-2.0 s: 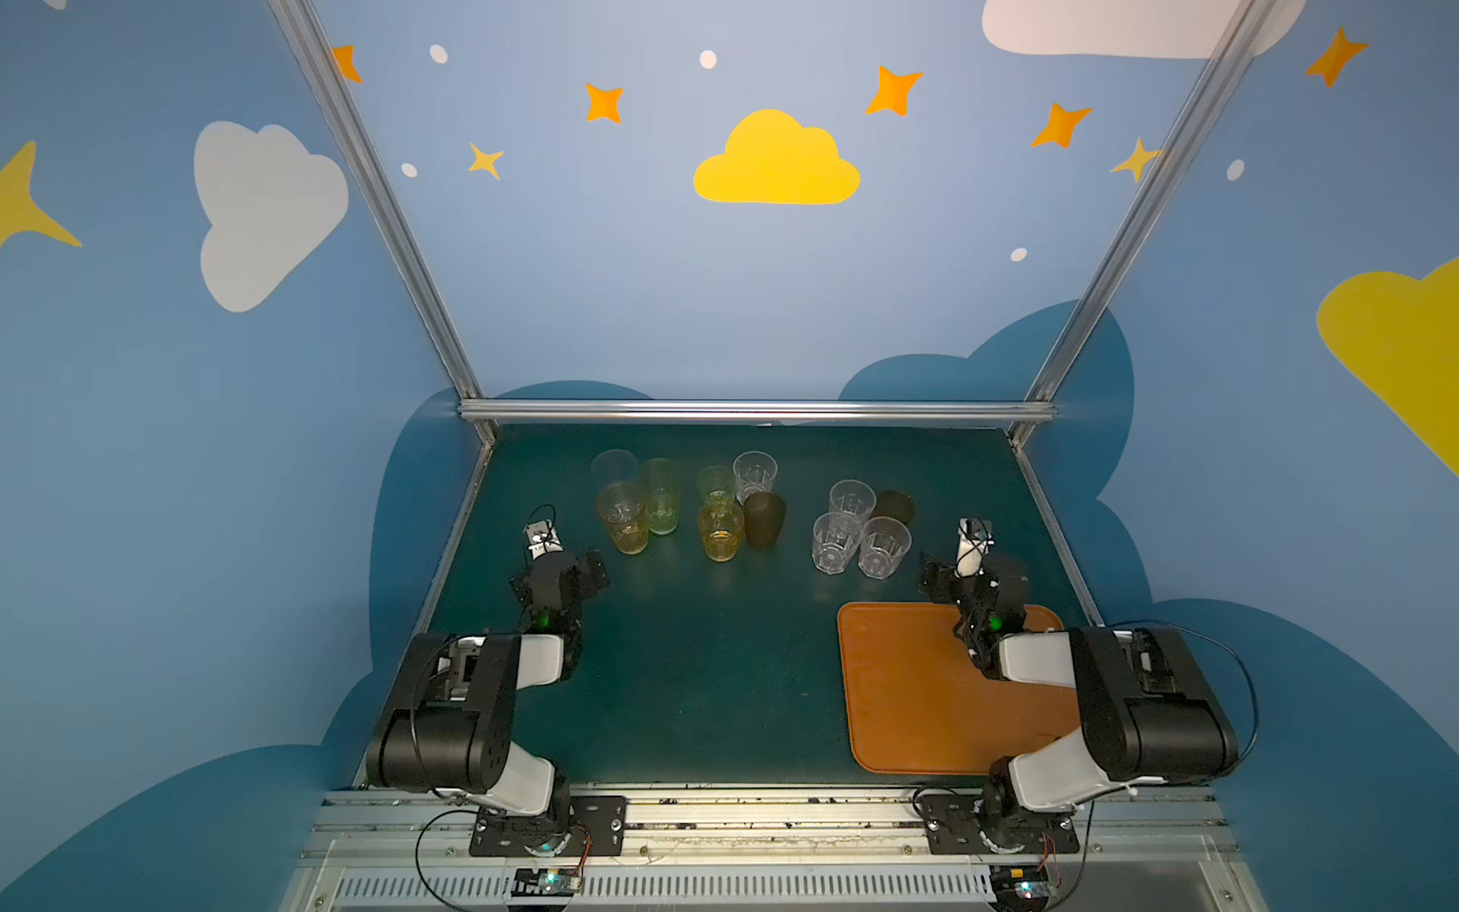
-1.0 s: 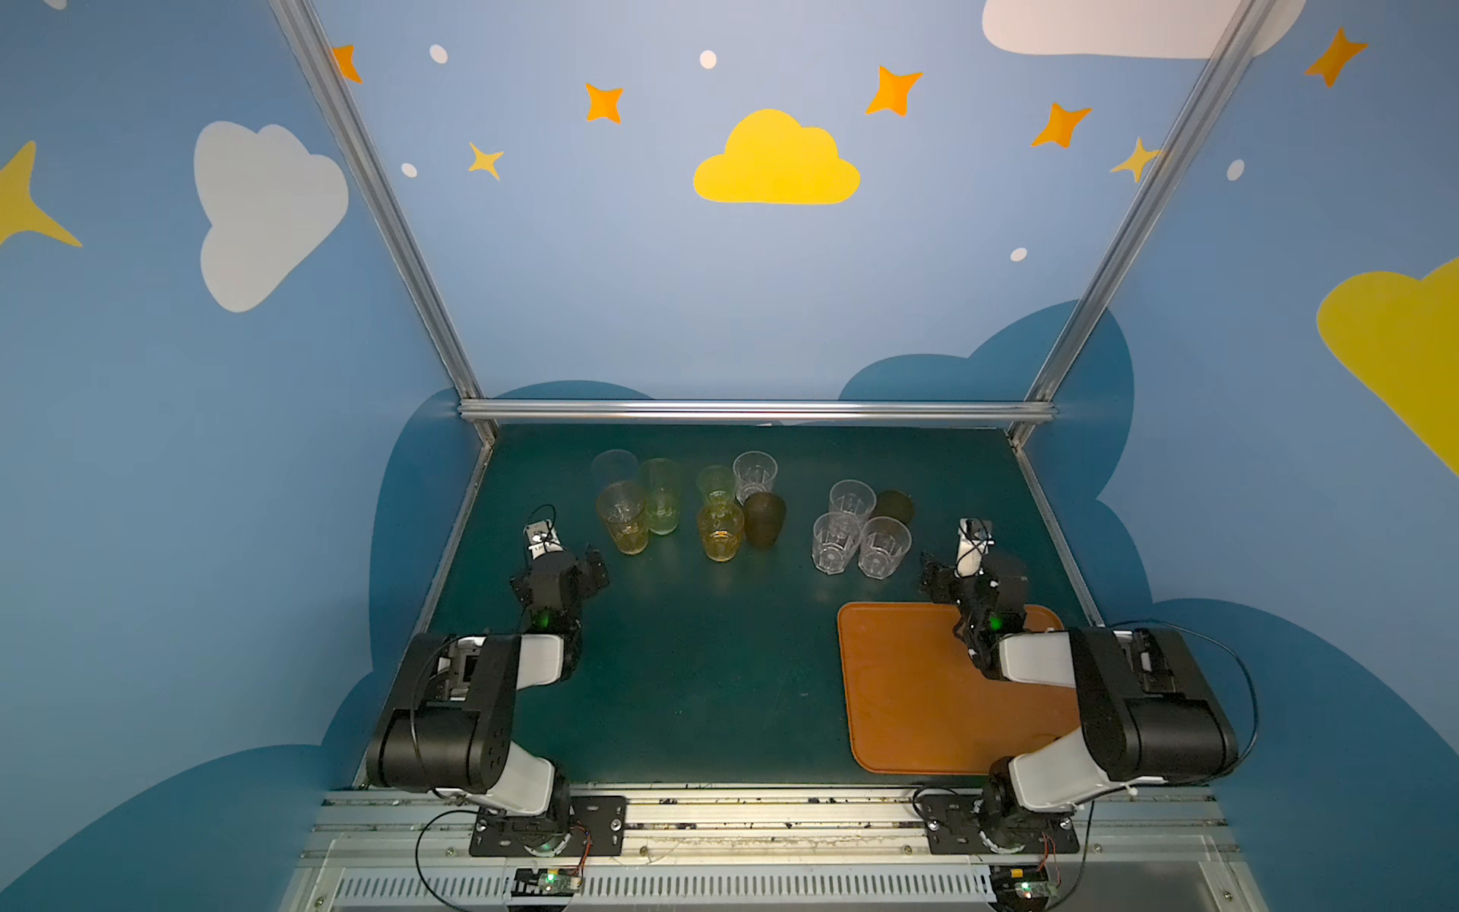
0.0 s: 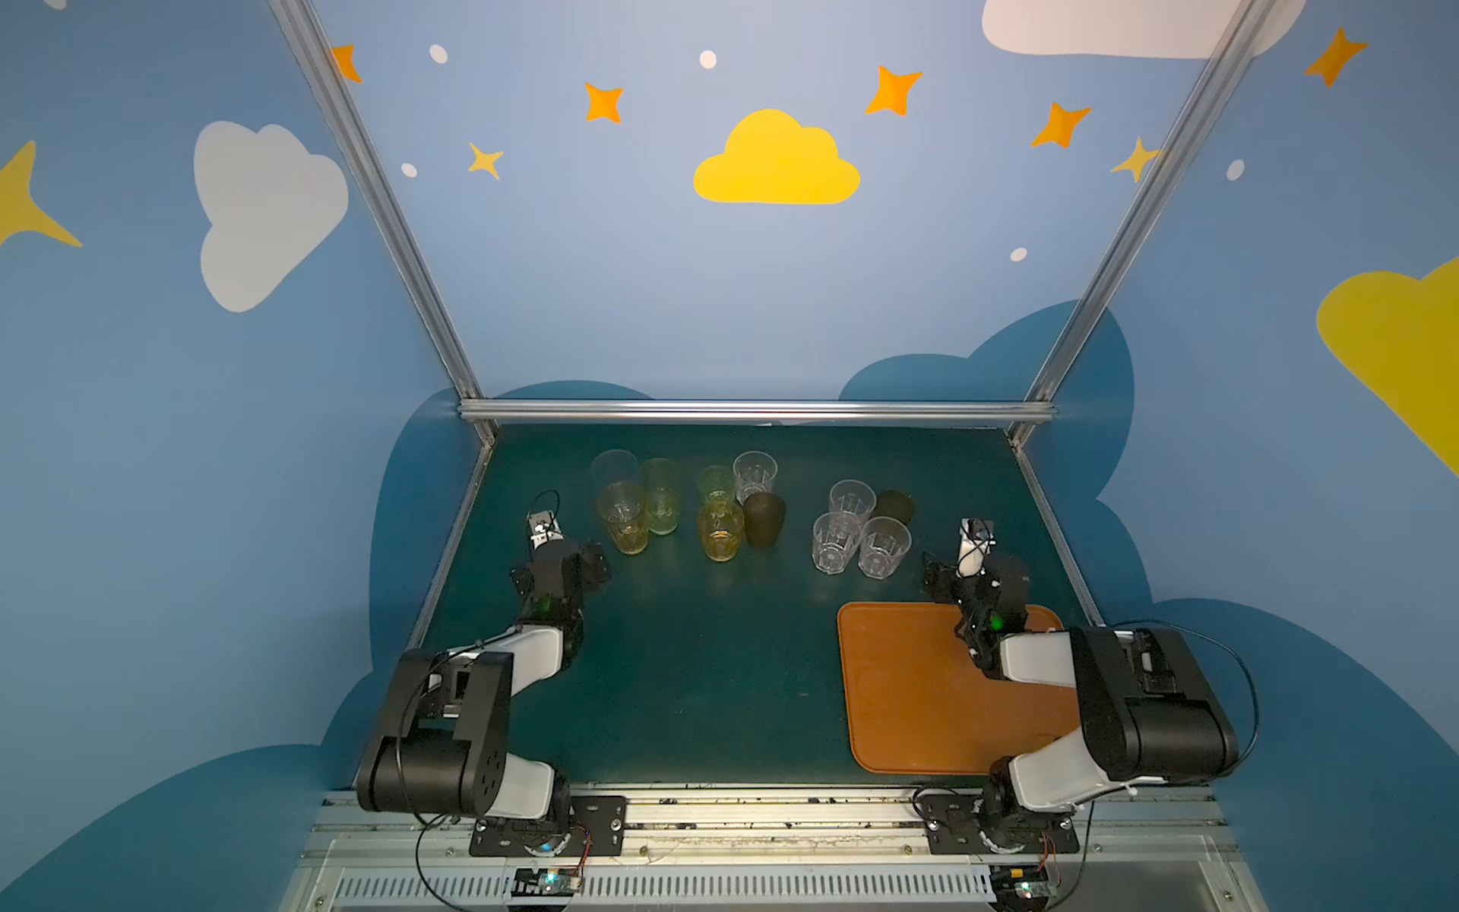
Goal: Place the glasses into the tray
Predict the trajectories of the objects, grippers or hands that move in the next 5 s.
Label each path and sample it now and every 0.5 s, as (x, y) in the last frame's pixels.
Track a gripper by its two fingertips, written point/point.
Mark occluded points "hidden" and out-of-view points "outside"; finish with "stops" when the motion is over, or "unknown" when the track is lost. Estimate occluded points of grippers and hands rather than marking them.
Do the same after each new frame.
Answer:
orange tray: (967, 686) (967, 686) (967, 686) (967, 686) (967, 686) (931, 682) (871, 675) (848, 669) stops
robot's left gripper: (536, 556)/(591, 545) (545, 544)/(603, 532) (554, 556)/(615, 539) (567, 585)/(628, 565) (572, 601)/(632, 581) (562, 607)/(622, 587) (560, 617)/(620, 597) (567, 616)/(628, 598) (606, 625)/(662, 612) (660, 652)/(708, 645) (695, 648)/(730, 644)
robot's right gripper: (924, 553)/(970, 554) (952, 518)/(1001, 526) (915, 545)/(956, 563) (848, 632)/(885, 649) (829, 680)/(862, 697) (820, 690)/(832, 695) (751, 669)/(759, 671) (718, 653)/(745, 661) (793, 654)/(830, 667) (846, 676)/(879, 693) (853, 677)/(885, 698)

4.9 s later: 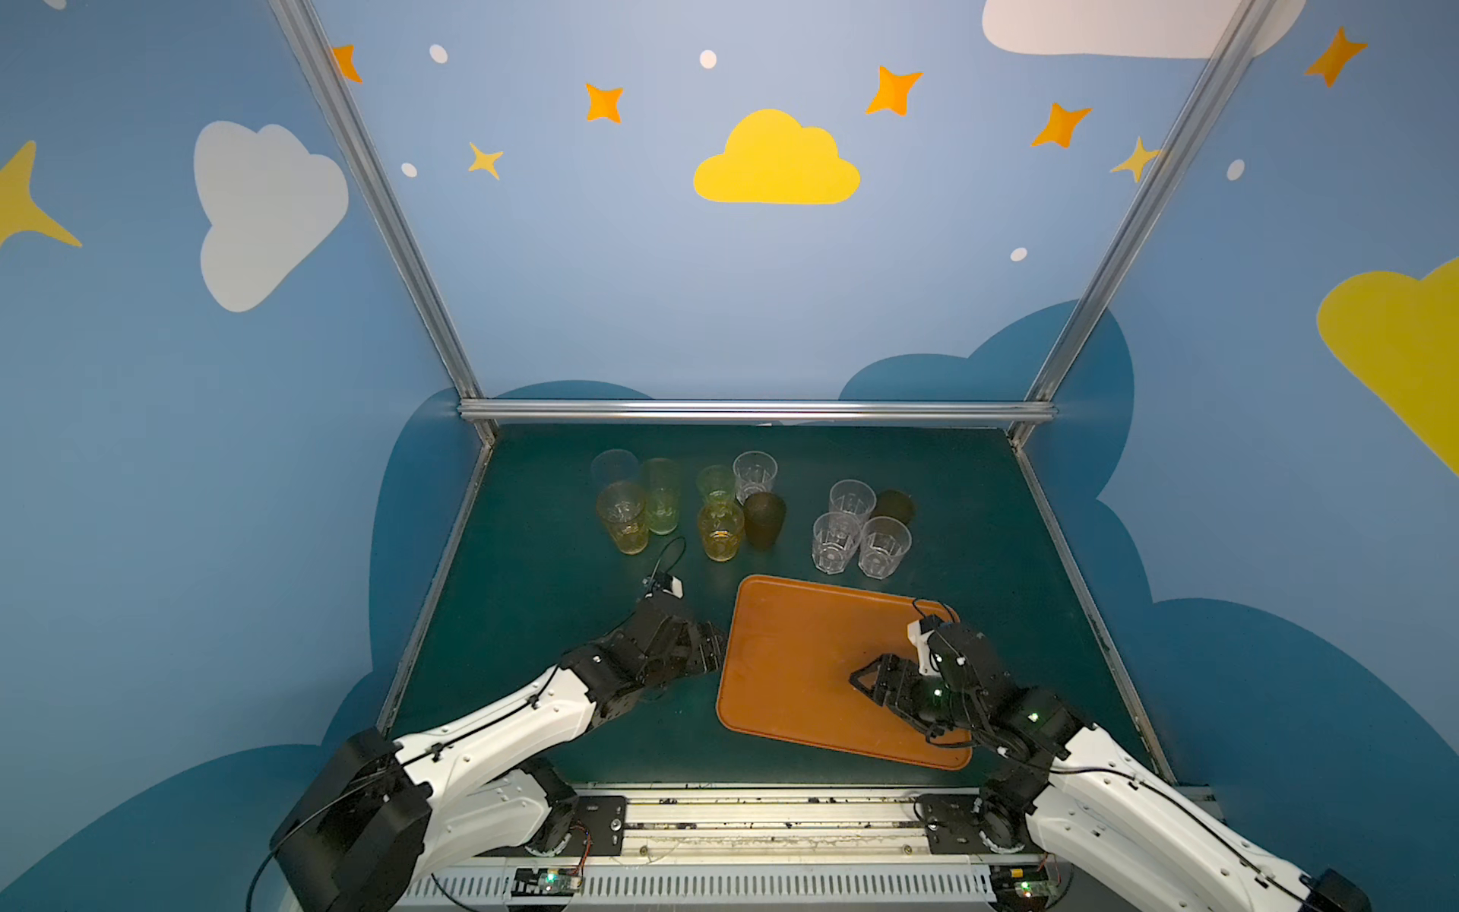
orange tray: (846, 668) (846, 668) (846, 668) (840, 660) (818, 658) (805, 659) (805, 659) (805, 659) (806, 658) (800, 656) (788, 655)
robot's left gripper: (690, 646)/(728, 642) (717, 659)/(742, 657) (726, 663)/(740, 662) (728, 663)/(730, 663) (699, 675)/(701, 675) (654, 669)/(665, 668) (661, 666)/(683, 663) (683, 678)/(691, 677) (691, 679)/(693, 678) (683, 677)/(683, 677) (654, 676)/(676, 675)
robot's right gripper: (853, 678)/(885, 699) (855, 674)/(885, 695) (857, 673)/(888, 694) (861, 673)/(892, 695) (865, 674)/(896, 697) (867, 673)/(899, 697) (874, 655)/(908, 680) (882, 636)/(915, 662) stops

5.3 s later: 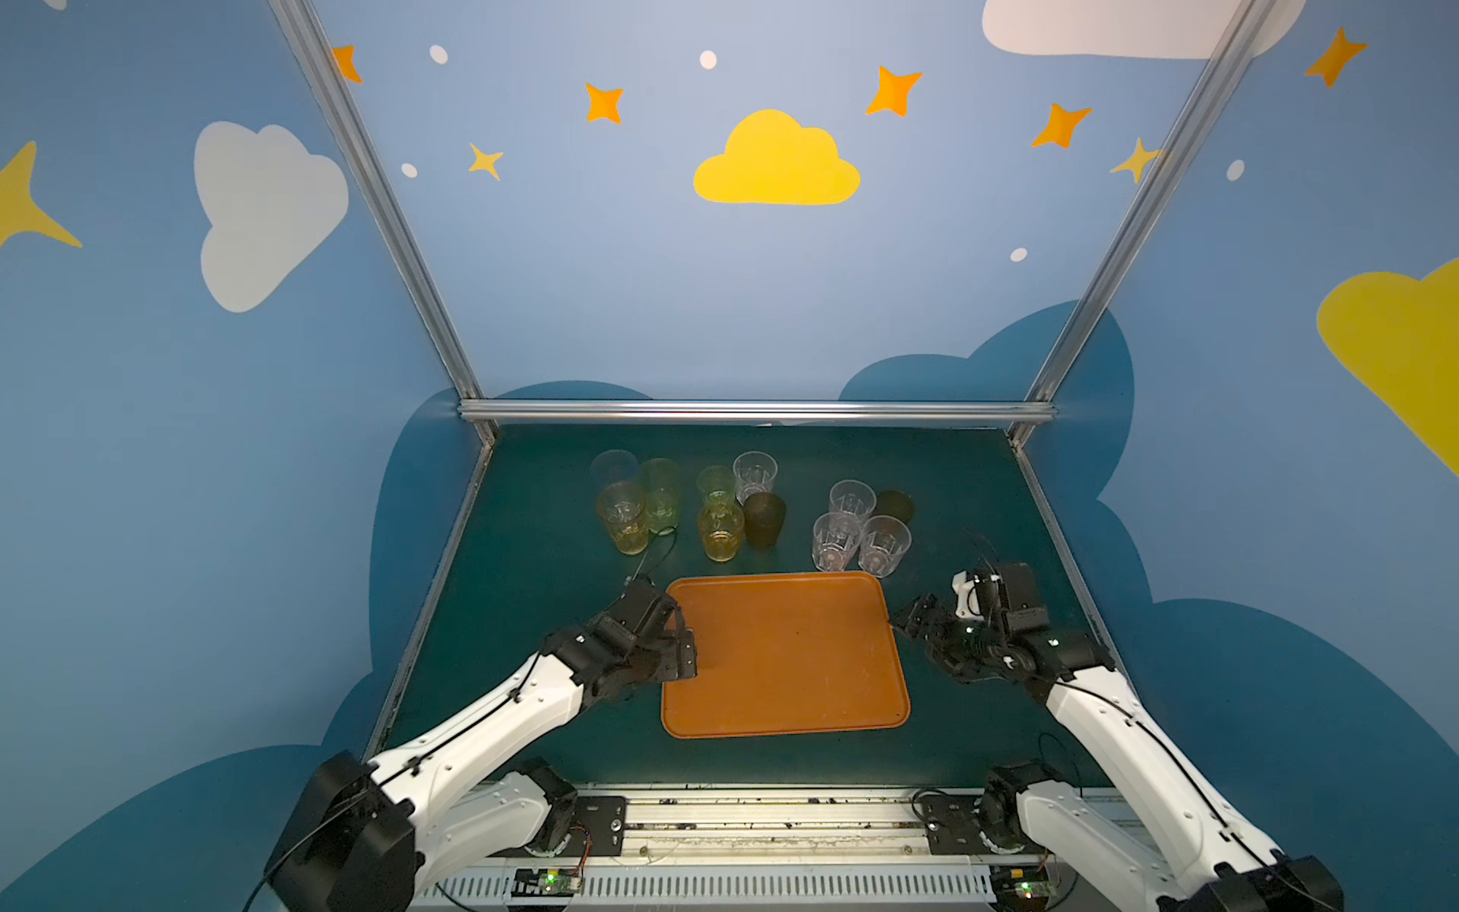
robot's left gripper: (641, 657)/(696, 656) (634, 612)/(692, 610) (627, 596)/(686, 595) stops
robot's right gripper: (892, 618)/(924, 647) (892, 557)/(919, 581) (896, 547)/(910, 558) (897, 546)/(906, 553) (897, 549)/(903, 553) (898, 549)/(903, 553) (898, 550)/(902, 553) (902, 551)/(903, 552) (906, 555)/(906, 555) (912, 559)/(912, 559) (919, 564)/(919, 564)

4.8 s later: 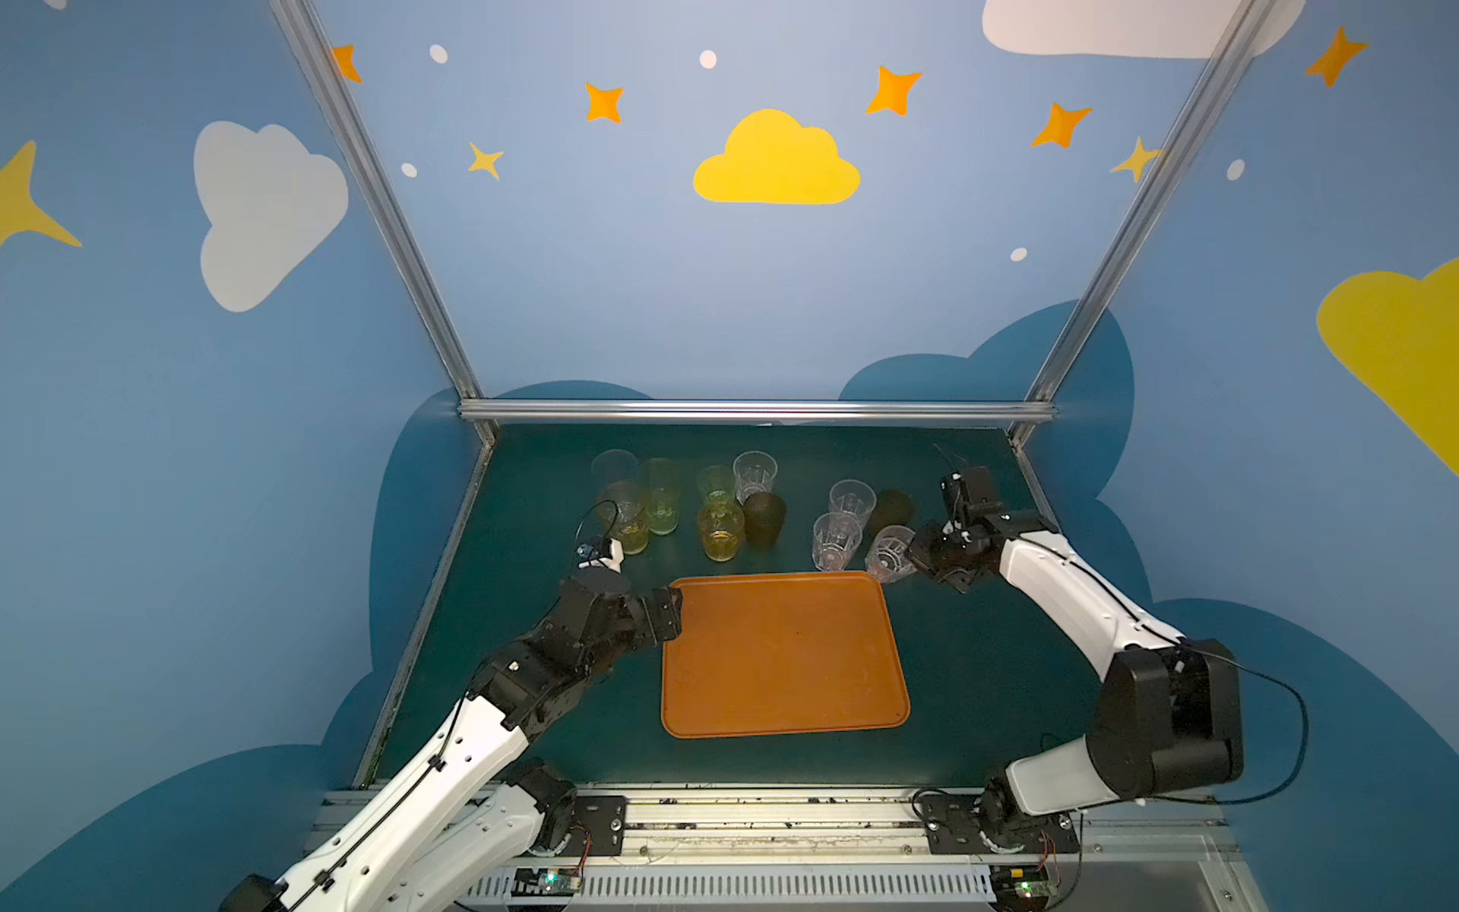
clear faceted glass: (891, 554) (903, 547) (905, 565) (884, 611) (900, 666) (893, 686) stops
robot's left gripper: (624, 603)/(681, 598) (623, 610)/(680, 605) (626, 618)/(684, 615) (629, 621)/(685, 623) (623, 626)/(680, 630) (613, 628)/(671, 631) (611, 628)/(669, 630) (638, 625)/(691, 618) (686, 594)/(735, 592) (730, 563)/(778, 567) (726, 557)/(775, 566)
robot's right gripper: (917, 563)/(917, 563) (930, 558)/(930, 558) (934, 576)/(934, 576) (916, 619)/(916, 619) (934, 677)/(934, 677) (923, 689)/(923, 690) (896, 673)/(940, 691) (881, 596)/(924, 618) (889, 526)/(926, 550) (914, 511)/(925, 519) (905, 507)/(914, 514)

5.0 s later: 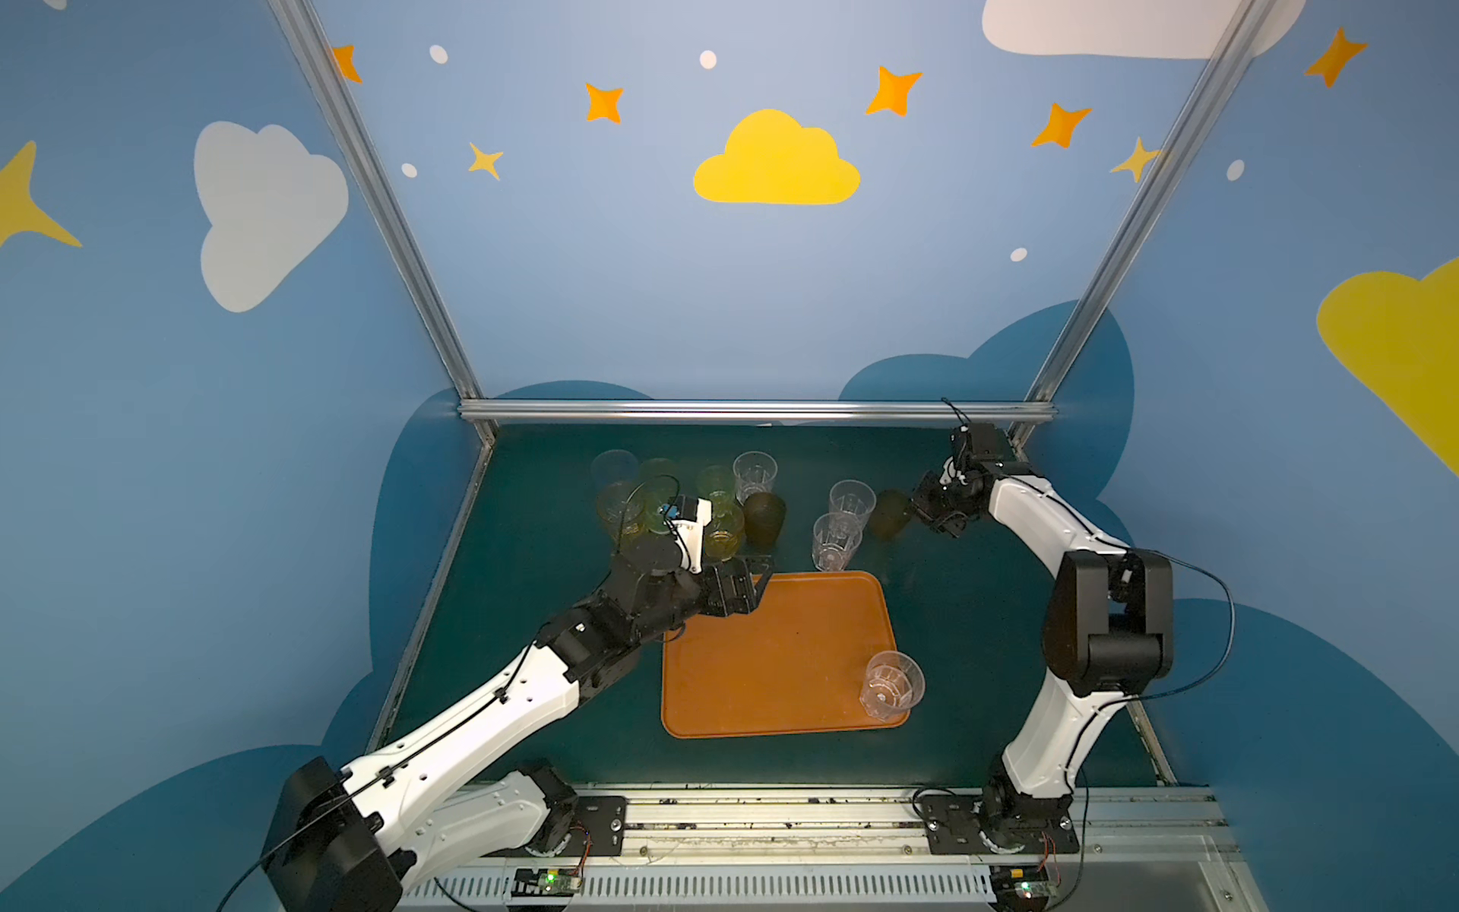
dark amber glass: (891, 515) (891, 515) (892, 516) (894, 518) (897, 532) (900, 547) (877, 582) (847, 623) (830, 663) (821, 686) (825, 695)
robot's left gripper: (726, 557)/(775, 566) (718, 557)/(768, 566) (713, 557)/(763, 566) (709, 560)/(760, 568) (691, 560)/(743, 566) (682, 567)/(734, 572) (671, 584)/(724, 586) (662, 587)/(715, 587) (656, 588)/(711, 588) stops
robot's right gripper: (905, 507)/(914, 514) (907, 515)/(913, 519) (912, 521)/(913, 522) (918, 523)/(918, 523) (938, 534)/(938, 534) (928, 550)/(928, 550) (889, 584)/(889, 584) (870, 624)/(870, 624) (853, 663)/(853, 663) (843, 683)/(843, 683) (848, 693)/(848, 693)

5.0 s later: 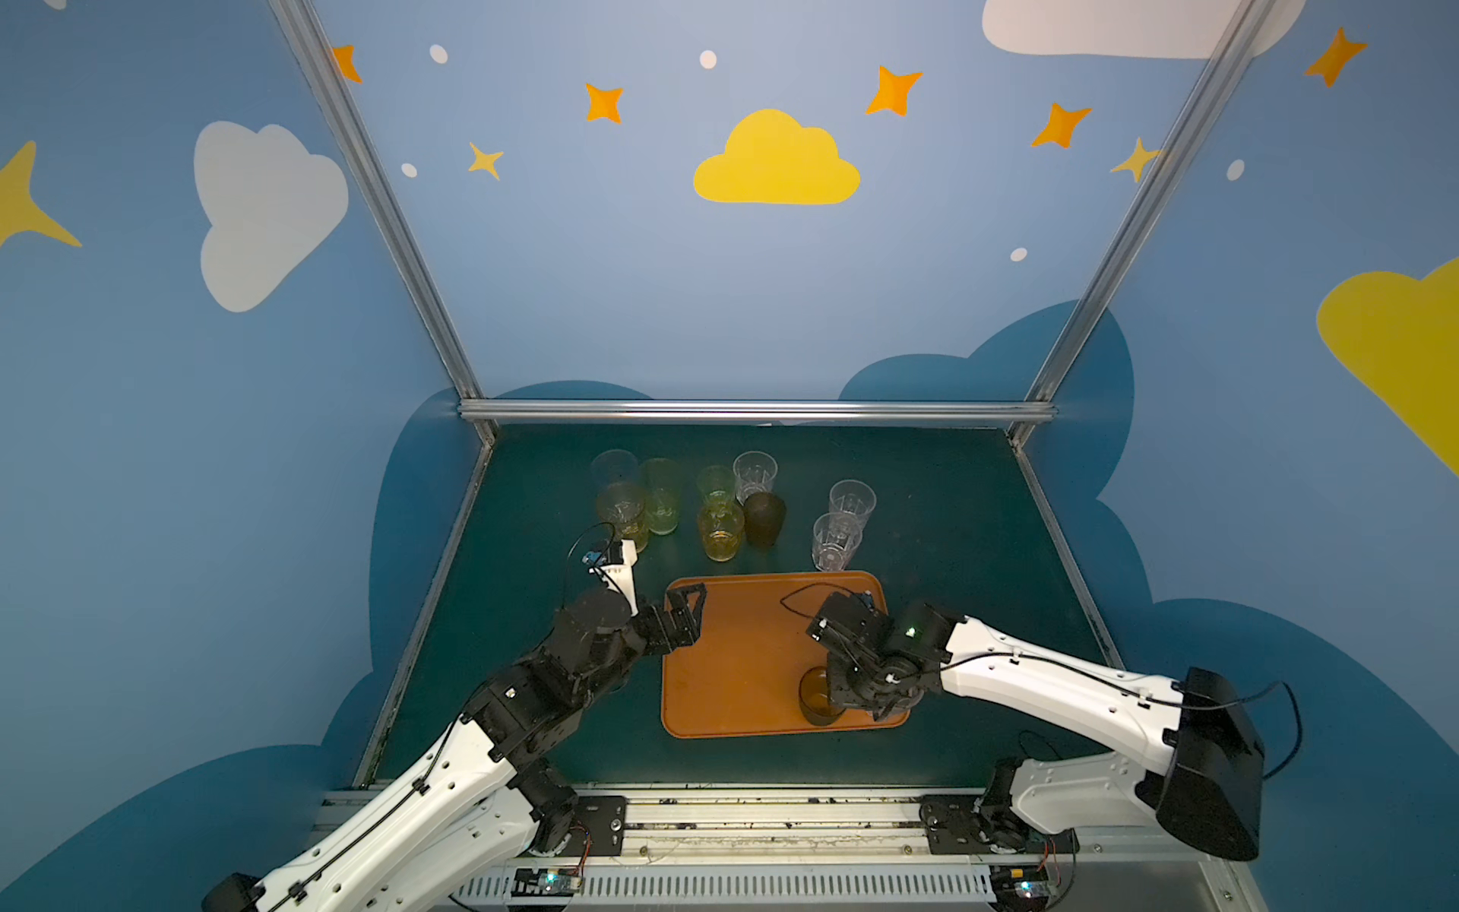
robot's left gripper: (651, 593)/(706, 593) (652, 596)/(706, 596) (651, 597)/(705, 597) (651, 597)/(705, 597) (650, 604)/(705, 605) (669, 597)/(724, 598) (700, 603)/(754, 604) (716, 598)/(771, 601) (728, 591)/(783, 598) stops
robot's right gripper: (848, 693)/(848, 693) (848, 694)/(848, 694) (846, 692)/(848, 692) (837, 687)/(853, 688) (828, 650)/(859, 655) (841, 586)/(883, 599) (850, 550)/(888, 568) (854, 525)/(889, 545) (854, 498)/(883, 515) (864, 501)/(882, 511) (864, 504)/(877, 512)

